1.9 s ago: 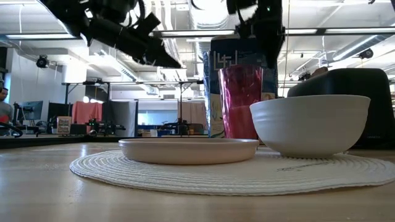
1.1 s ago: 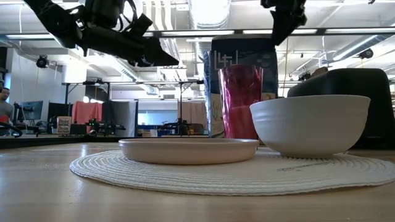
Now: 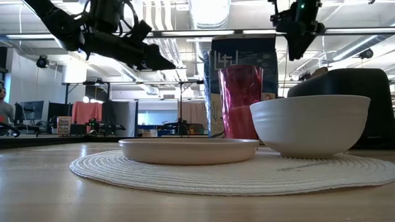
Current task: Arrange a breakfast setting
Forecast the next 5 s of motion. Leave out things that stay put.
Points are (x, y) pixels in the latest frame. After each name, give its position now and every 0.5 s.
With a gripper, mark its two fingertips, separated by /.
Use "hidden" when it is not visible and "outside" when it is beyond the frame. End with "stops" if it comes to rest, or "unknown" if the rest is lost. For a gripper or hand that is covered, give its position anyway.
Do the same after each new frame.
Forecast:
blue cereal box: (241, 89) (241, 89) (241, 89) (241, 89) (241, 89) (239, 89) (238, 89) (236, 90) (231, 91) (208, 88) (169, 82)
robot's left gripper: (169, 67)/(175, 68) (169, 69)/(174, 71) (171, 67)/(175, 67) (194, 78)/(197, 80) (196, 80)/(199, 81) (205, 86)/(207, 86) (212, 82)/(213, 81) (219, 86)/(219, 85) (214, 81)/(214, 81) (197, 79)/(197, 79) (158, 62)/(158, 62)
robot's right gripper: (292, 62)/(297, 61) (280, 60)/(285, 62) (284, 65)/(292, 66) (282, 79)/(288, 76) (274, 76)/(280, 76) (268, 89)/(272, 89) (260, 82)/(264, 82) (260, 81)/(263, 82) (261, 80)/(265, 81) stops

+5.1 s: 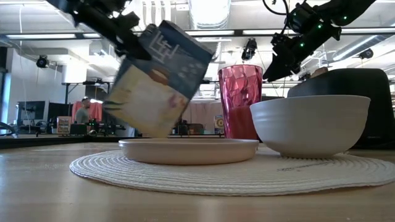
blue cereal box: (159, 80) (137, 70) (135, 71) (134, 71) (135, 73) (146, 65) (156, 54) (161, 37) (163, 22) (165, 15) (168, 10)
robot's left gripper: (150, 58)/(150, 58) (130, 50)/(130, 50) (109, 55)/(109, 55) (118, 59)/(118, 59) (120, 72)/(120, 71) (137, 57)/(137, 57) (142, 44)/(142, 44) (147, 11)/(147, 11) outside outside outside
robot's right gripper: (262, 79)/(267, 82) (263, 79)/(269, 83) (257, 66)/(264, 72) (238, 16)/(239, 33) (233, 29)/(241, 40) (221, 38)/(230, 51) (219, 44)/(225, 54) (215, 33)/(221, 45) (210, 11)/(214, 28) (211, 4)/(211, 18) outside/(210, 11)

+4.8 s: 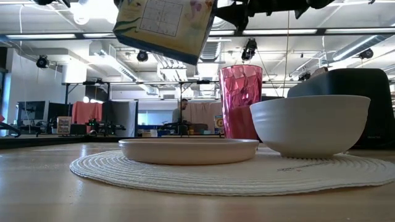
blue cereal box: (167, 11) (169, 8) (170, 6) (174, 6) (179, 5) (184, 4) (190, 6) (209, 6) (259, 4) (326, 3) (343, 6)
robot's left gripper: outside outside outside outside outside outside outside (135, 3)/outside (127, 41)/(126, 35) (123, 45)/(126, 41) (130, 38)/(134, 33)
robot's right gripper: outside/(210, 11) outside/(210, 7) outside/(216, 5) outside/(212, 5) outside outside outside/(213, 8) outside/(229, 3) outside outside outside

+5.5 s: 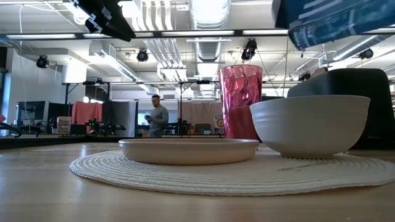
blue cereal box: (347, 9) (346, 15) (345, 17) (341, 17) (332, 20) (327, 25) (326, 25) (336, 28) (341, 30) (339, 30) (336, 31)
robot's left gripper: (130, 41)/(134, 38) (129, 42)/(132, 41) (125, 46)/(128, 46) (123, 47)/(127, 47) (123, 52)/(126, 53) (122, 58)/(125, 59) (121, 58)/(125, 59) (121, 58)/(125, 59) (122, 58)/(125, 59) (126, 66)/(129, 68) (127, 68)/(130, 69)

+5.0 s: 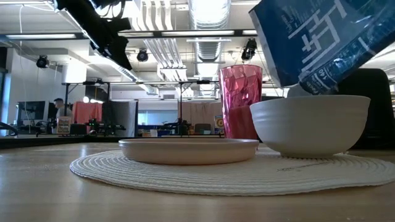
blue cereal box: (336, 31) (335, 31) (334, 32) (337, 31) (341, 31) (340, 35) (336, 31) (340, 29) (320, 23) (283, 12) (251, 3)
robot's left gripper: (127, 68)/(130, 69) (126, 68)/(130, 69) (125, 68)/(129, 70) (124, 69)/(127, 70) (122, 68)/(125, 70) (121, 67)/(124, 69) (120, 66)/(124, 67) (119, 63)/(124, 64) (128, 59)/(131, 57) (143, 17)/(137, 7) (157, 19)/(154, 12)

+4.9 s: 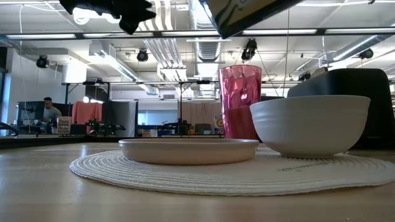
blue cereal box: (253, 3) (241, 5) (222, 5) (222, 4) (223, 3) (217, 5) (208, 5) (204, 5) (197, 11) (164, 39) (116, 77)
robot's left gripper: (155, 15)/(151, 7) (167, 18)/(161, 8) (171, 0)/outside (171, 5)/outside (169, 3)/outside outside outside outside outside (146, 38)/(148, 38) (106, 74)/(109, 74)

